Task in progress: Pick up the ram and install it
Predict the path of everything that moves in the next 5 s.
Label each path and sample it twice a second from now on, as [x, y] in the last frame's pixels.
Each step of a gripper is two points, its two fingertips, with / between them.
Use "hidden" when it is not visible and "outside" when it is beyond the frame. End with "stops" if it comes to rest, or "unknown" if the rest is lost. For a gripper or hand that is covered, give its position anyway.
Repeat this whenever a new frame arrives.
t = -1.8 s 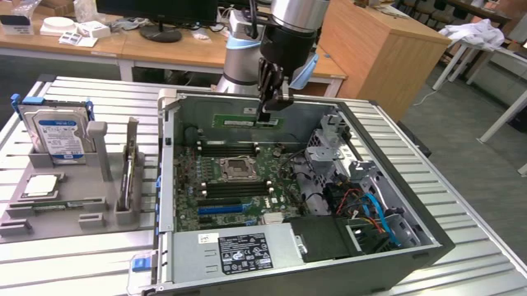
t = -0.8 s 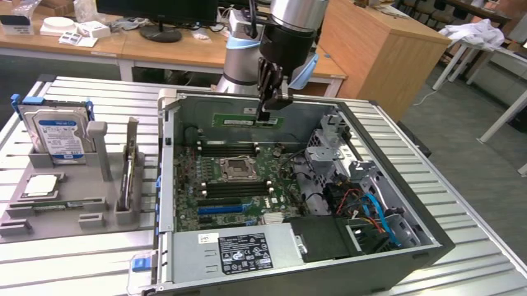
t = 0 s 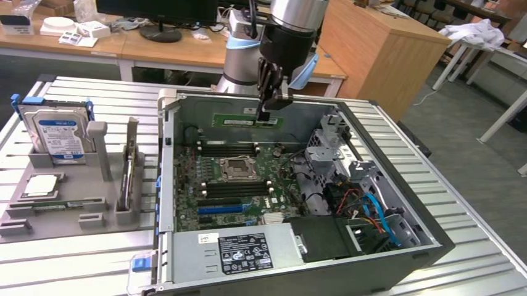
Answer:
green RAM stick: [248, 122] [247, 125] [247, 127] [246, 130] [246, 131] [246, 133] [245, 134] [245, 136] stops
gripper: [261, 118]/[261, 119] [260, 121]/[260, 121] [259, 124]/[260, 124] [259, 126]/[259, 126] [258, 128]/[258, 129] [258, 130]/[258, 131] [257, 131]/[258, 132] [257, 131]/[258, 132] [258, 134]/[259, 135] stops

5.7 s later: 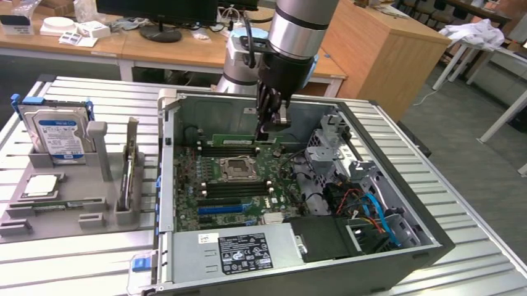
green RAM stick: [247, 141] [247, 142] [246, 145] [246, 148] [245, 151] [245, 155] [245, 157] [244, 160] [244, 164] stops
gripper: [260, 138]/[260, 139] [259, 139]/[260, 140] [259, 141]/[259, 142] [258, 145]/[258, 145] [257, 148]/[257, 149] [256, 151]/[256, 152] [255, 154]/[255, 155] [254, 157]/[255, 157] [253, 160]/[253, 161] stops

